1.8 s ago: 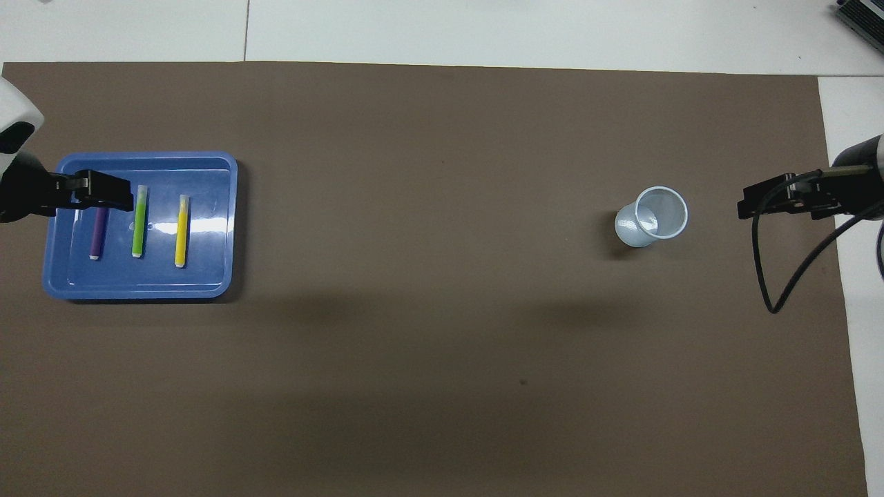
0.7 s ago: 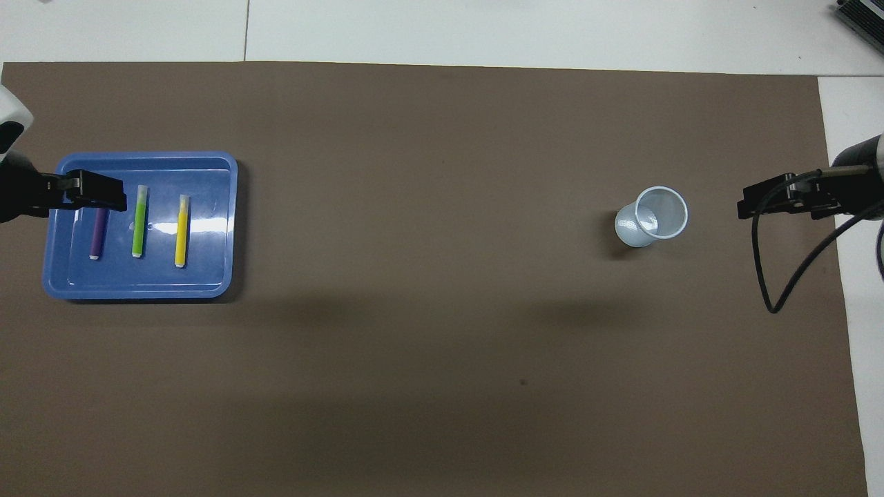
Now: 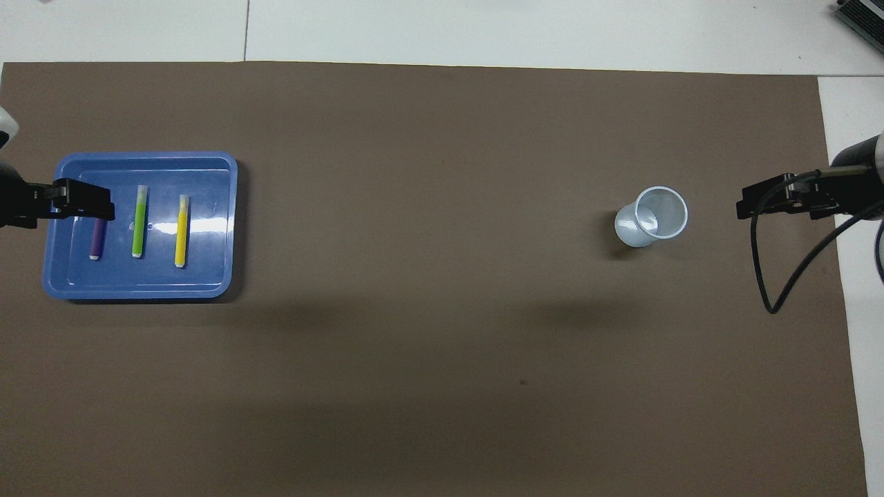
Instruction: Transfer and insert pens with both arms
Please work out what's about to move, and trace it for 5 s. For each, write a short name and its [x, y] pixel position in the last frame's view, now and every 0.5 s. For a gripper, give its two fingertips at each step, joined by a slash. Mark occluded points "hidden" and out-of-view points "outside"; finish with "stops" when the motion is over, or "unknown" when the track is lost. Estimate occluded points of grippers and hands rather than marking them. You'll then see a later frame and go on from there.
yellow pen: [182, 231] [182, 231] [182, 231] [182, 231] [182, 231] [182, 231] [182, 231] [188, 231] [187, 230] [202, 219] [246, 204]
robot's left gripper: [95, 215]/[20, 224] [110, 226]/[38, 232] [156, 204]/[97, 209] [179, 204]/[126, 209] [198, 211]/[148, 215] [205, 220]/[157, 224] [206, 225]/[168, 229] [196, 225]/[182, 226] [189, 225]/[180, 226] [198, 206]/[190, 210] [247, 191]/[242, 200]
robot's right gripper: [808, 212]/[741, 211] [807, 212]/[741, 211] [807, 212]/[741, 211] [807, 212]/[741, 211] [807, 213]/[741, 212] [806, 214]/[740, 213] [803, 217]/[738, 216] [792, 232]/[728, 231] [787, 235]/[723, 235] [785, 238]/[721, 238] [758, 243]/[700, 245]

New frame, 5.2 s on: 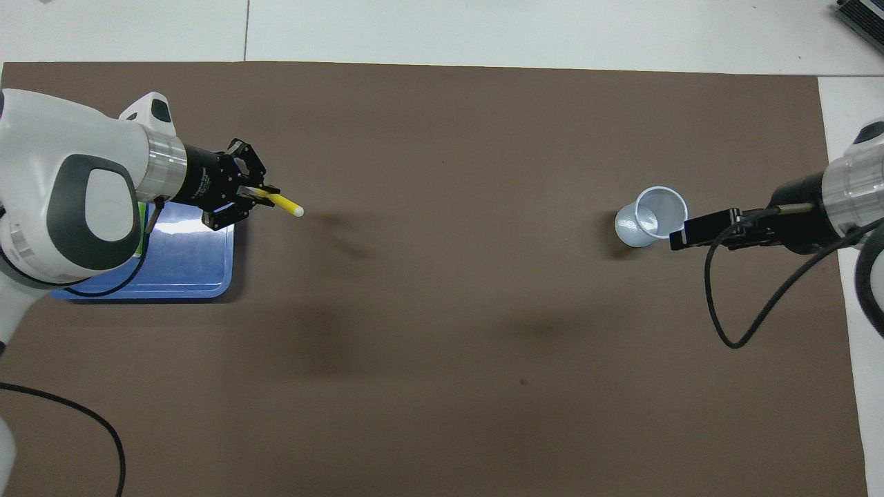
yellow pen: [271, 197] [354, 192] [441, 204] [494, 207] [517, 207] [519, 204] [515, 201] [515, 199] [518, 197] [527, 198] [627, 207]
robot's left gripper: [277, 189]/[273, 198] [369, 188]/[369, 199] [434, 199]/[436, 210] [480, 200]/[483, 212] [509, 202]/[512, 214] [504, 195]/[507, 206] [504, 194]/[507, 205] [505, 192]/[509, 204] [506, 190]/[510, 203] [487, 179]/[498, 214] [396, 147]/[410, 183]
robot's right gripper: [724, 242]/[673, 241] [669, 216]/[634, 204] [587, 204]/[549, 186] [564, 202]/[527, 184] [545, 200]/[517, 187] [552, 201]/[528, 189] [552, 198]/[533, 189] [543, 195]/[534, 191] [544, 193]/[536, 189] [571, 189]/[562, 186] [670, 195]/[660, 195]

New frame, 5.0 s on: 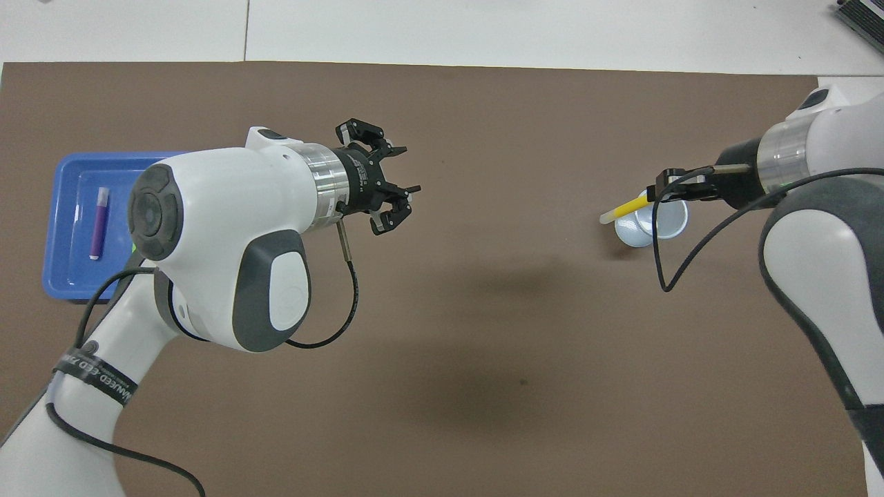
yellow pen: [630, 207] [700, 204] [678, 200] [666, 216] [653, 222] stops
robot's left gripper: [395, 147]/[409, 183] [362, 125]/[389, 183] [315, 102]/[348, 159] [293, 88]/[321, 152] [246, 103]/[250, 169] [203, 129]/[177, 181] [163, 167]/[113, 190] [151, 192]/[96, 193] [150, 207]/[98, 206] [165, 219]/[118, 218] [152, 217]/[134, 216]
robot's right gripper: [672, 195]/[661, 195] [730, 194]/[718, 195] [701, 190]/[689, 191] [731, 189]/[687, 191] [804, 211]/[740, 216] [794, 218]/[732, 224] [794, 219]/[731, 225] [791, 224]/[728, 230] stops

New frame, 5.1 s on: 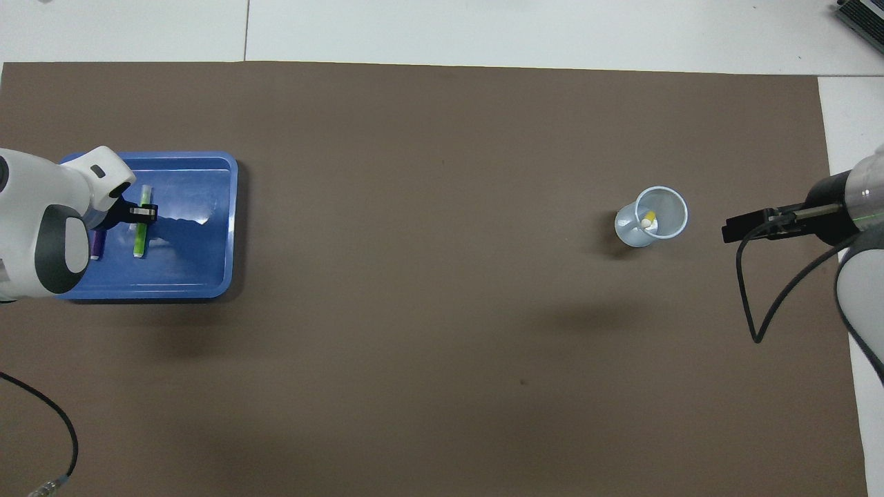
green pen: [142, 221] [137, 216] [175, 192] [282, 187] [405, 193] [489, 185] [539, 192] [544, 196] [544, 190] [549, 189] [579, 189]
robot's left gripper: [150, 216]/[136, 216] [142, 212]/[133, 212] [178, 178]/[169, 183] [278, 180]/[271, 189] [404, 182]/[401, 193] [479, 174]/[479, 186] [531, 184]/[532, 197] [529, 187]/[531, 199] [528, 181]/[529, 194] [528, 180]/[530, 192] [515, 161]/[522, 210]
robot's right gripper: [789, 229]/[727, 235] [788, 229]/[726, 235] [787, 231]/[725, 237] [735, 229]/[688, 225] [655, 211]/[614, 201] [618, 200]/[580, 181] [588, 189]/[552, 170] [578, 189]/[550, 175] [570, 187]/[554, 179] [564, 185]/[555, 181] [608, 185]/[598, 182]

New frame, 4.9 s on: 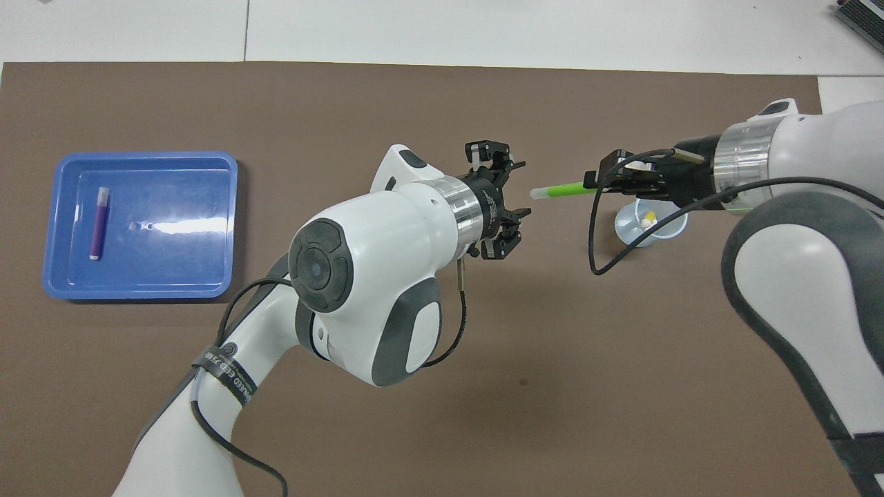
green pen: [568, 189] [652, 190] [684, 202] [670, 210] stops
robot's left gripper: [520, 164]/[525, 205] [440, 120]/[457, 184] [378, 91]/[402, 153] [340, 77]/[365, 140] [286, 86]/[293, 150] [225, 112]/[204, 167] [186, 148]/[140, 182] [148, 175]/[91, 185] [128, 182]/[74, 181] [112, 189]/[59, 181] [123, 213]/[73, 206]
robot's right gripper: [597, 184]/[588, 181] [675, 184]/[664, 184] [712, 203]/[701, 204] [692, 199]/[677, 200] [728, 194]/[677, 195] [787, 206]/[727, 210] [795, 212]/[734, 216] stops

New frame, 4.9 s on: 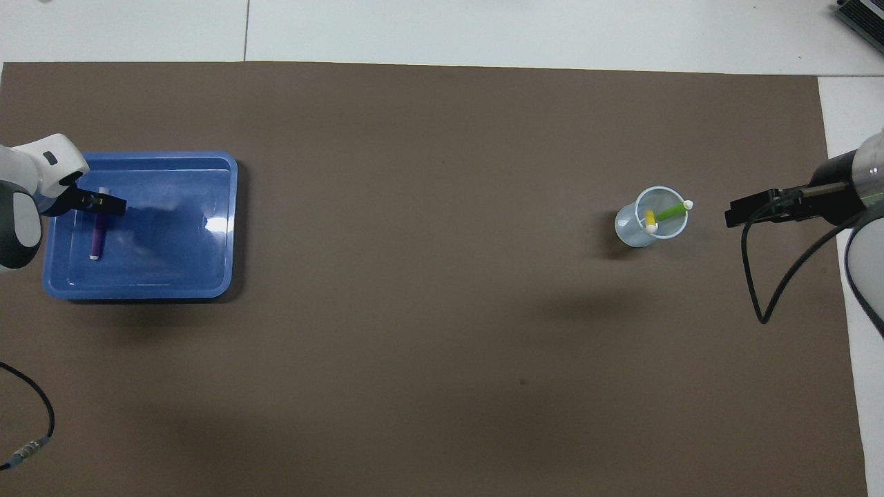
purple pen: [99, 224] [99, 224] [102, 225] [112, 218] [161, 200] [244, 187] [340, 185] [443, 186] [496, 191] [537, 206] [555, 206]
robot's left gripper: [119, 210]/[69, 203] [122, 213]/[84, 207] [109, 211]/[99, 210] [115, 202]/[106, 201] [164, 183]/[155, 187] [240, 174]/[234, 183] [331, 174]/[328, 184] [427, 183]/[425, 194] [482, 183]/[482, 195] [521, 200]/[521, 212] [534, 196]/[535, 208]
robot's right gripper: [791, 214]/[730, 219] [791, 214]/[729, 219] [792, 220]/[730, 225] [795, 221]/[733, 227] [794, 221]/[732, 228] [738, 223]/[687, 220] [648, 199]/[609, 178] [568, 201]/[531, 176] [560, 209]/[520, 189] [575, 201]/[540, 186] [569, 209]/[547, 200]

